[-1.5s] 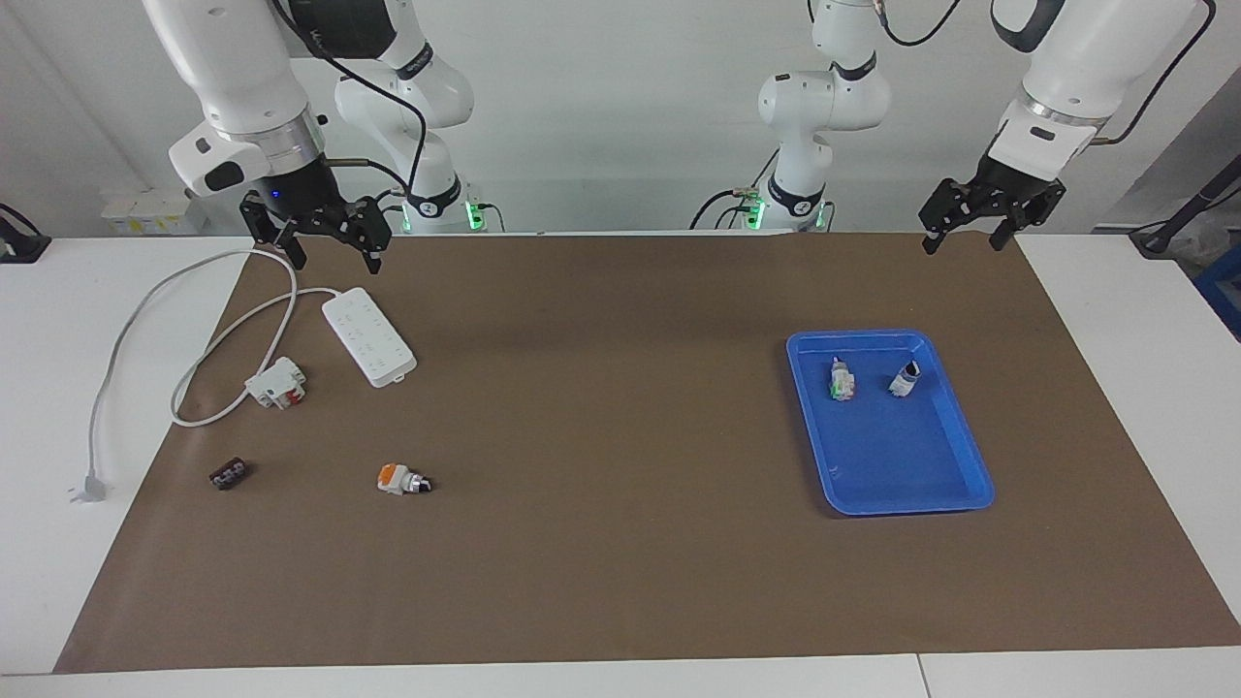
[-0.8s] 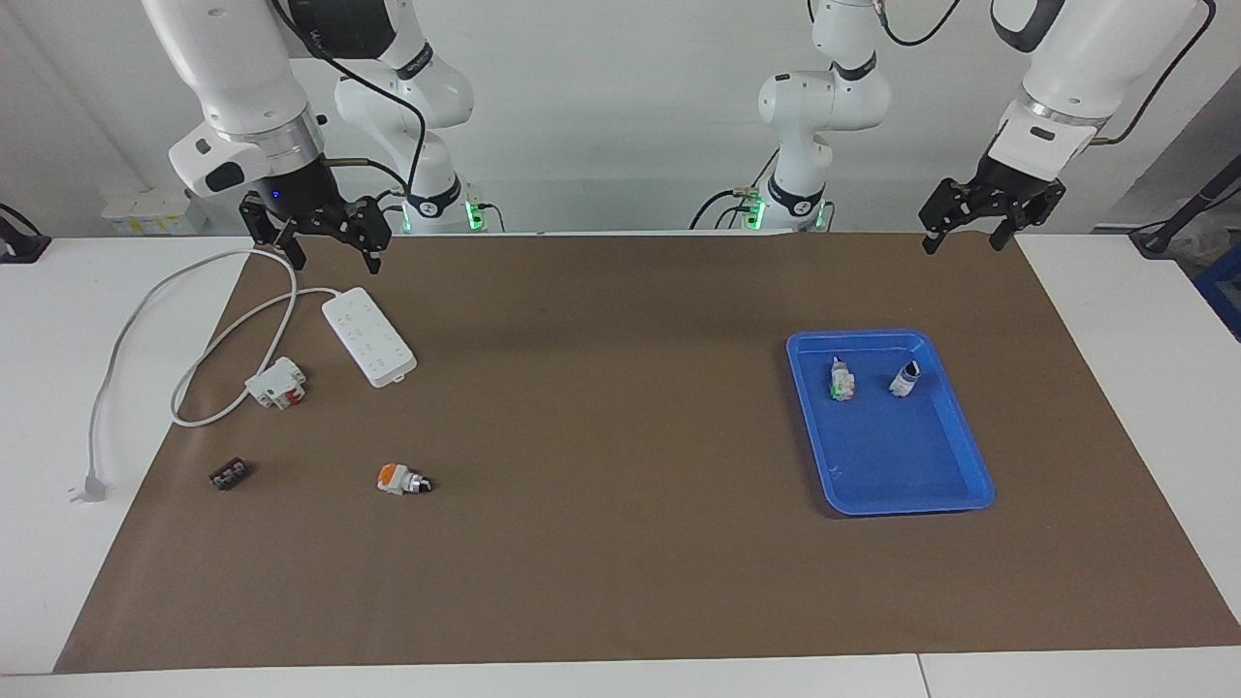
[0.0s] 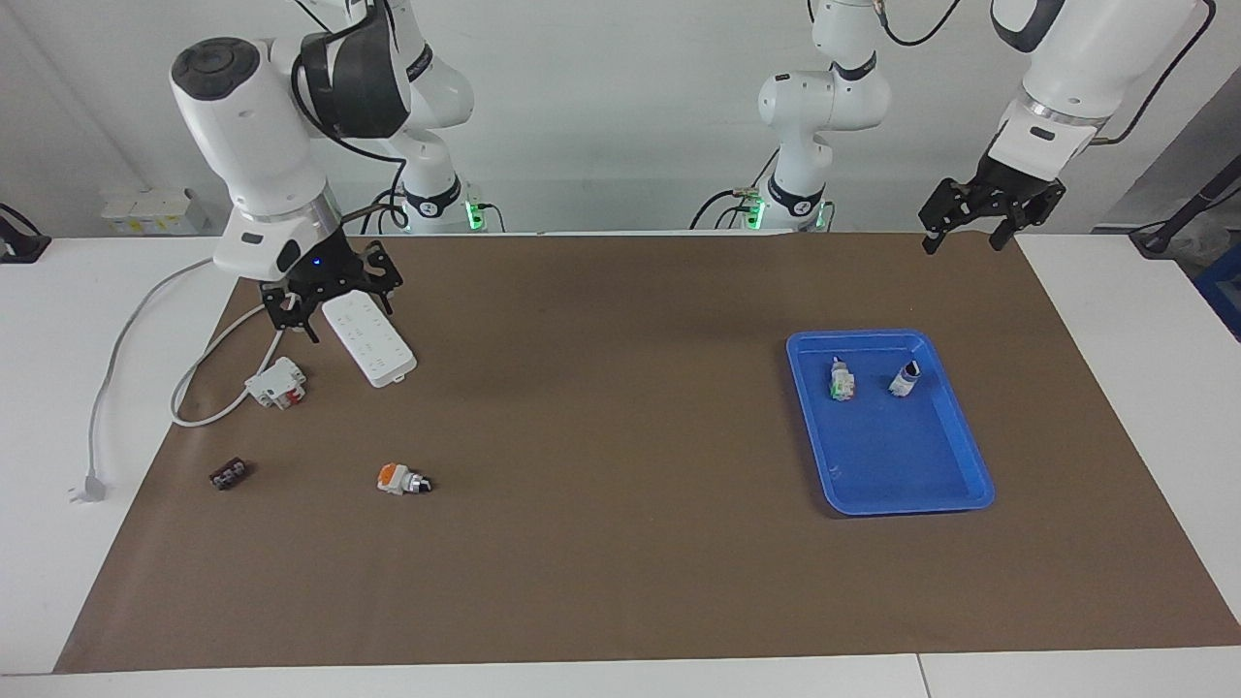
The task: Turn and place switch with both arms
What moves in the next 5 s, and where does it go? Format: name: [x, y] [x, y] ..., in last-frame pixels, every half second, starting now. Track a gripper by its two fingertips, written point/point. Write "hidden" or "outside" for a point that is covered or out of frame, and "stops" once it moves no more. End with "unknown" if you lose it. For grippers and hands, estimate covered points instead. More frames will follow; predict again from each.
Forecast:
orange and white rotary switch: [403, 479] [403, 479] [403, 479] [403, 479] [403, 479] [404, 479] [405, 479] [432, 462] [493, 384] [560, 333] [594, 311]
robot's right gripper: [317, 334]/[385, 309] [339, 424]/[386, 380] [360, 466]/[394, 417] [375, 487]/[399, 436] [385, 501]/[406, 450] [390, 504]/[407, 456] [395, 493]/[403, 471] [419, 481]/[426, 459] [482, 404]/[486, 381] [551, 353]/[552, 331] [584, 336]/[584, 314]

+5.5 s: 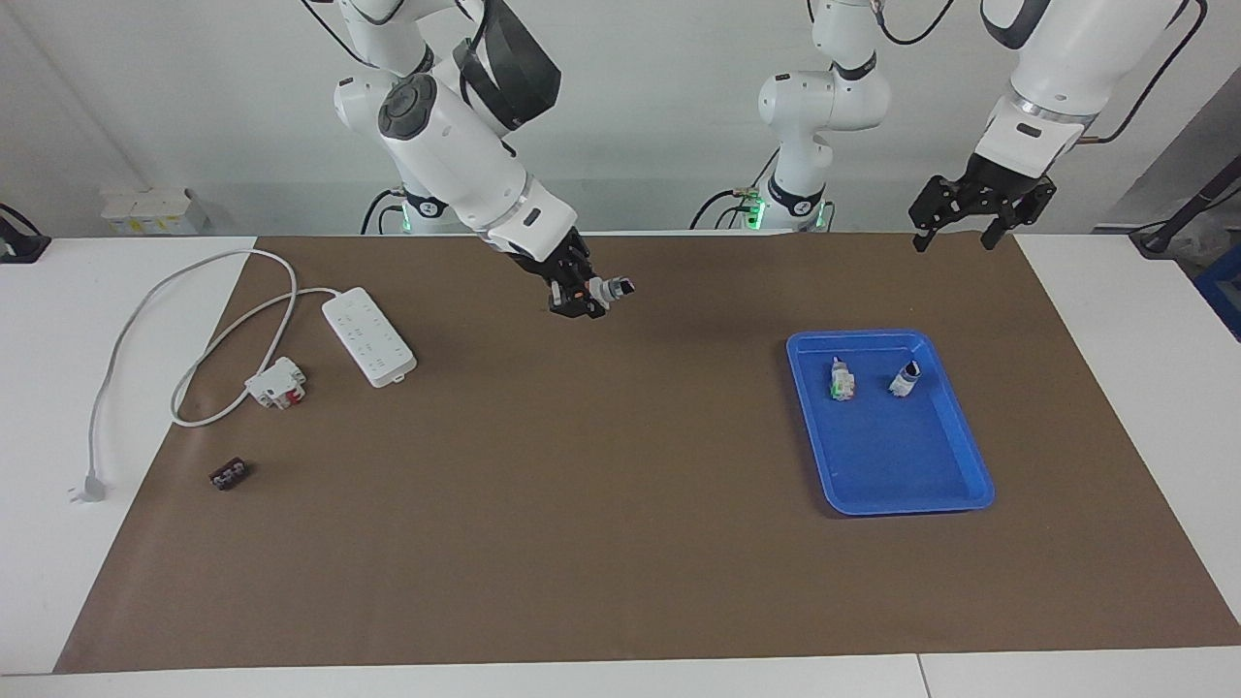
orange and white rotary switch: [607, 291] [613, 277] [609, 272] stops
robot's left gripper: [921, 247]/[985, 245] [860, 239]/[912, 241] [786, 244]/[811, 237] [728, 250]/[737, 237] [688, 253]/[693, 237] [655, 252]/[659, 239] [641, 254]/[644, 243] [635, 264]/[638, 254] [622, 268]/[626, 258] stops
robot's right gripper: [598, 314]/[598, 292] [606, 302]/[605, 279] [603, 295]/[602, 273] stops

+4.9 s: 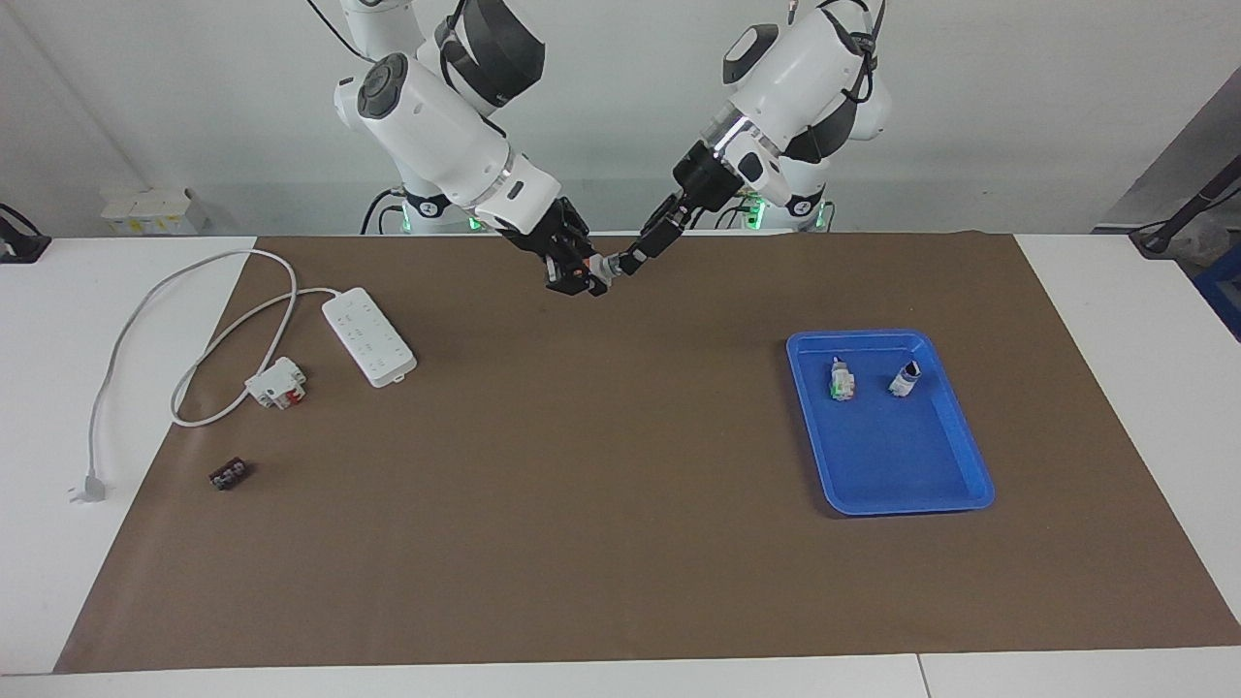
robot's left gripper: [625, 270]/[627, 262] [625, 271]/[627, 263] [625, 269]/[626, 265] [624, 269]/[626, 265] [623, 268]/[628, 267] [621, 265]/[626, 266] [618, 261]/[622, 262] [615, 258]/[621, 261] [624, 249]/[629, 254] [629, 239]/[634, 245] [628, 238]/[632, 244]

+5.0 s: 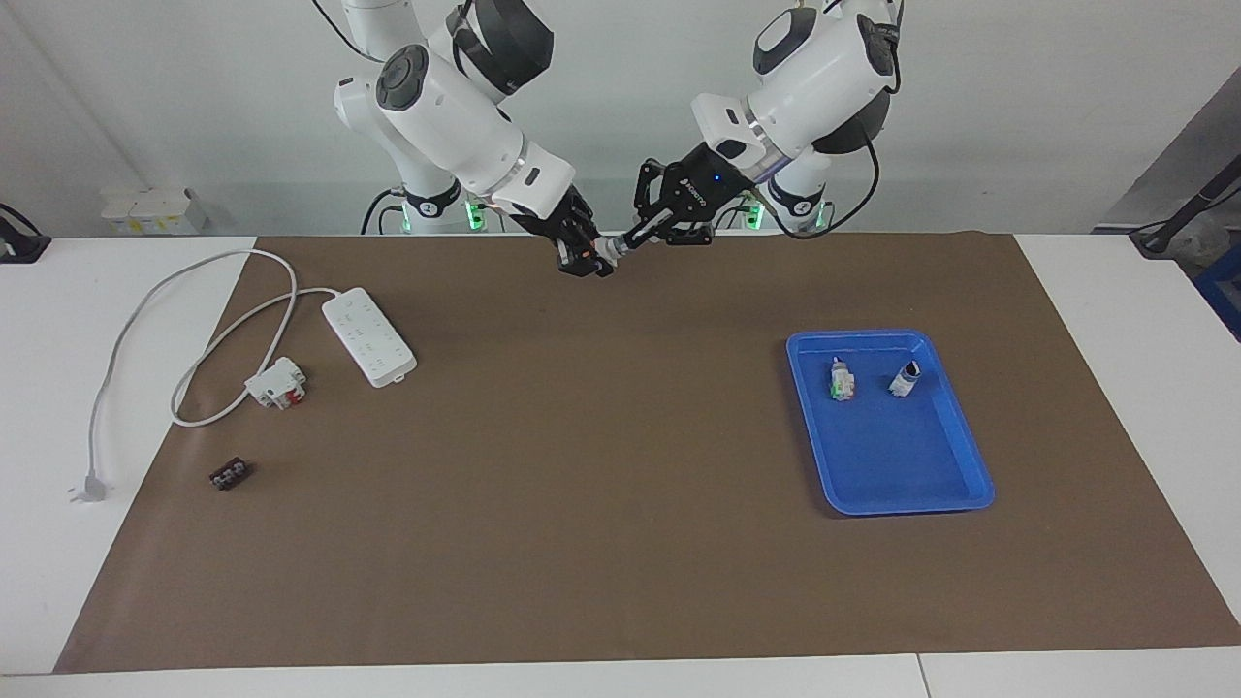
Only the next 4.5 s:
orange and white rotary switch: [609, 248] [597, 248] [624, 265] [736, 299] [831, 313] [894, 319] [886, 362] [877, 401] stops
robot's left gripper: [627, 238]/[632, 244] [618, 225]/[623, 230] [642, 239]/[647, 244] [739, 278]/[744, 281] [846, 287]/[852, 289] [899, 290]/[905, 290] [910, 336]/[917, 337] [902, 336]/[952, 336] [926, 289]/[991, 291] [939, 256]/[1007, 257]
robot's right gripper: [607, 273]/[605, 251] [588, 298]/[587, 250] [581, 303]/[580, 256] [550, 317]/[568, 266] [512, 315]/[559, 271] [410, 327]/[476, 296] [337, 309]/[413, 296] [302, 277]/[374, 277] [300, 269]/[372, 270] [295, 269]/[366, 271]

